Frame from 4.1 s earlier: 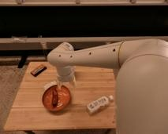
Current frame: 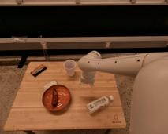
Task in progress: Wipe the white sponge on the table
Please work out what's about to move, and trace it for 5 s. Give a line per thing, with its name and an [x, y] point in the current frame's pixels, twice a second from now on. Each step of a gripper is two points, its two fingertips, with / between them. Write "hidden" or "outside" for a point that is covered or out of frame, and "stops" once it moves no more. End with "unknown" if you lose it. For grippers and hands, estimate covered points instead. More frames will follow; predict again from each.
white sponge: [51, 86] [51, 86] [51, 86] [51, 86] [51, 86] [51, 86] [50, 86] [49, 86] [47, 86] [46, 86] [44, 85]
robot's right gripper: [78, 86]/[93, 87] [70, 85]/[85, 84] [63, 82]/[76, 81] [56, 82]/[69, 81] [48, 81]/[62, 80] [45, 82]/[58, 80] [47, 83]/[59, 81] [50, 81]/[54, 80] [49, 80]/[50, 80] [49, 79]/[50, 79] [45, 78]/[46, 78]

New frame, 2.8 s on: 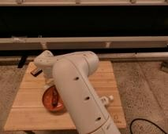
white sponge: [51, 86] [49, 86] [48, 86] [46, 86] [45, 85] [43, 85] [44, 82] stops
robot's right gripper: [46, 83]/[59, 81] [49, 81]/[55, 80] [52, 80]/[53, 80] [50, 79]/[51, 79] [46, 79]/[47, 78] [46, 76]/[47, 76] [46, 75]/[47, 75] [44, 75]/[49, 74] [41, 75]/[52, 72] [41, 74]/[51, 72] [41, 74]/[52, 71]

